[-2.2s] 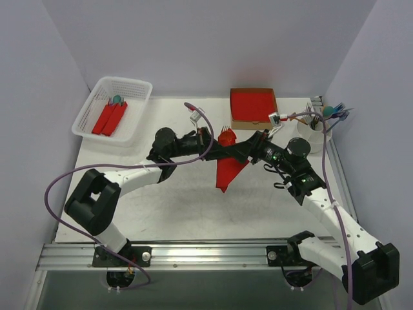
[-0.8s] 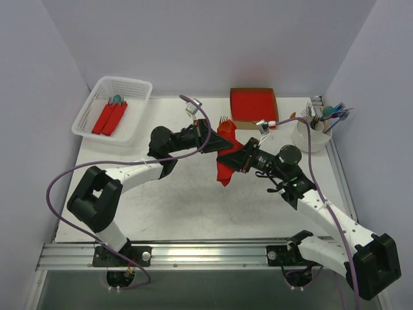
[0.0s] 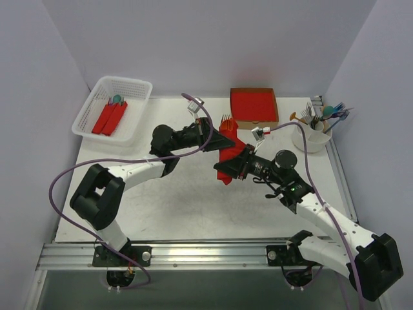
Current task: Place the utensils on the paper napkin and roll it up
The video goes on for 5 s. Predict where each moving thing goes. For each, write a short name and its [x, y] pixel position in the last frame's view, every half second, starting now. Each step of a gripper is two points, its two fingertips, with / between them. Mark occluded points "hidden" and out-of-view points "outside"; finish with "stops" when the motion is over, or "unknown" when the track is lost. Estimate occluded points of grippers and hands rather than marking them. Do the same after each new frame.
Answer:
robot's right gripper: [215, 165]/[216, 164] [215, 170]/[216, 169] [214, 174]/[217, 172] [213, 179]/[218, 175] [214, 182]/[218, 178] [213, 179]/[219, 173] [214, 173]/[216, 172] [215, 175]/[224, 169] [238, 165]/[251, 161] [228, 163]/[238, 160] [224, 159]/[232, 157]

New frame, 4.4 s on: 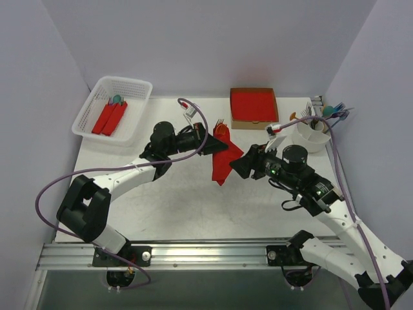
red napkin roll with orange utensils: [224, 153] [223, 154] [222, 156] [222, 157] [223, 159] [224, 160] [224, 161] [224, 160] [222, 156] [220, 148] [218, 146]
robot's left gripper: [228, 145]/[228, 145] [229, 146]/[229, 146] [229, 148]/[229, 148] [230, 150]/[230, 150] [231, 152]/[231, 152] [232, 153]/[232, 153] [233, 154]/[233, 155] [232, 153]/[232, 155] [228, 149]/[226, 154] [229, 151]/[225, 154] [230, 153]/[225, 154]
robot's right gripper: [231, 162]/[241, 160] [224, 159]/[233, 157] [222, 160]/[231, 156] [224, 160]/[229, 157] [225, 161]/[227, 159] [226, 162]/[228, 161] [226, 163]/[227, 162] [226, 162]/[227, 161] [224, 160]/[226, 159] [221, 150]/[223, 149] [220, 148]/[221, 147]

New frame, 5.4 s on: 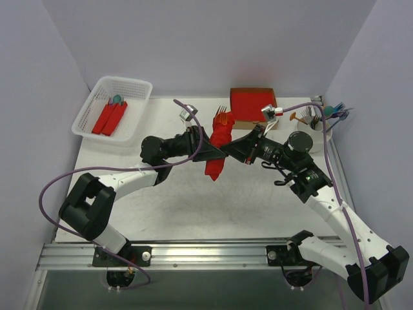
robot's right gripper: [221, 147]/[222, 146] [221, 145]/[223, 144] [221, 145]/[225, 142] [221, 143]/[227, 140] [219, 142]/[224, 138] [226, 139]/[235, 136] [228, 141]/[234, 139] [230, 140]/[233, 139] [230, 139]/[232, 139] [229, 136]/[231, 135] [231, 134]/[237, 133]

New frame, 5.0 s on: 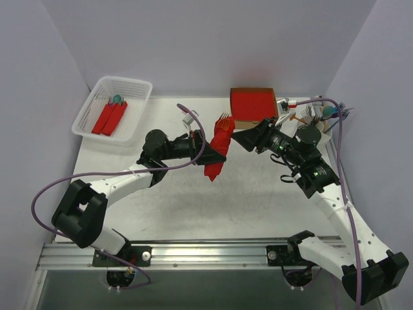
robot's left gripper: [226, 157]/[226, 158] [227, 155]/[227, 156] [227, 152]/[228, 153] [228, 152]/[228, 153] [228, 152]/[229, 153] [229, 153]/[229, 153] [229, 153]/[229, 155] [227, 150]/[228, 156] [228, 144]/[226, 150] [229, 145]/[227, 149] [228, 147]/[227, 149]
robot's right gripper: [232, 134]/[238, 133] [228, 137]/[232, 136] [225, 138]/[230, 138] [224, 136]/[228, 135] [224, 135]/[227, 134] [224, 134]/[226, 134] [225, 136]/[226, 135] [225, 135]/[226, 135] [220, 138]/[221, 137] stops

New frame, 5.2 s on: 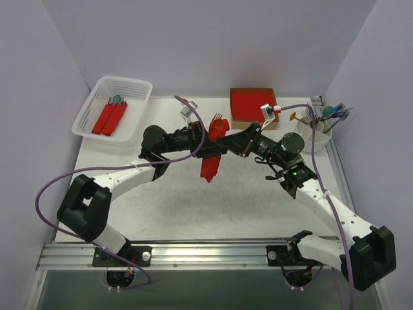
red napkin roll with orange utensils: [214, 149] [214, 149] [214, 149] [210, 147] [177, 130] [142, 109] [127, 106] [132, 113] [141, 121] [145, 121] [145, 120]
white plastic basket: [113, 110] [113, 110] [113, 110] [113, 110] [113, 110] [113, 110] [113, 110] [117, 112] [122, 114] [127, 115] [127, 116]
red napkin rolls with teal utensils: [110, 117] [110, 117] [110, 117] [110, 117] [110, 117] [110, 117] [110, 117] [114, 119] [119, 121] [123, 122] [123, 122]
robot's left gripper: [227, 148]/[227, 150] [225, 148]/[225, 149] [224, 150]/[224, 151] [223, 151]/[224, 151] [191, 132]/[191, 132] [146, 100]/[147, 100] [130, 110]/[131, 110] [132, 123]/[133, 123] [145, 127]/[146, 127] [151, 119]/[152, 118] [151, 125]/[152, 125]
robot's right gripper: [218, 139]/[219, 138] [218, 139]/[219, 139] [218, 140]/[219, 139] [218, 140]/[219, 140] [217, 134]/[224, 133] [202, 132]/[211, 133] [196, 136]/[203, 136] [195, 134]/[200, 135] stops

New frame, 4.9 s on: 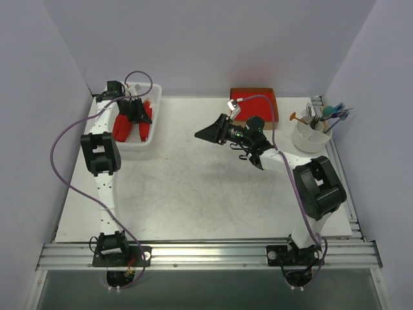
robot's left gripper: [151, 124]/[152, 123] [151, 126]/[152, 126] [151, 129]/[152, 129] [149, 129]/[153, 128] [147, 129]/[153, 126] [143, 128]/[152, 126] [141, 126]/[152, 125] [136, 123]/[149, 122] [127, 115]/[144, 113] [130, 144]/[149, 140] [126, 162]/[145, 159]
robot's right gripper: [196, 135]/[199, 135] [196, 134]/[199, 135] [196, 134]/[199, 135] [196, 135]/[199, 136] [195, 135]/[198, 135] [195, 135]/[198, 136] [195, 135]/[198, 136] [195, 135]/[197, 136] [194, 138]/[201, 139] [203, 134]/[218, 132] [227, 147]/[246, 142]

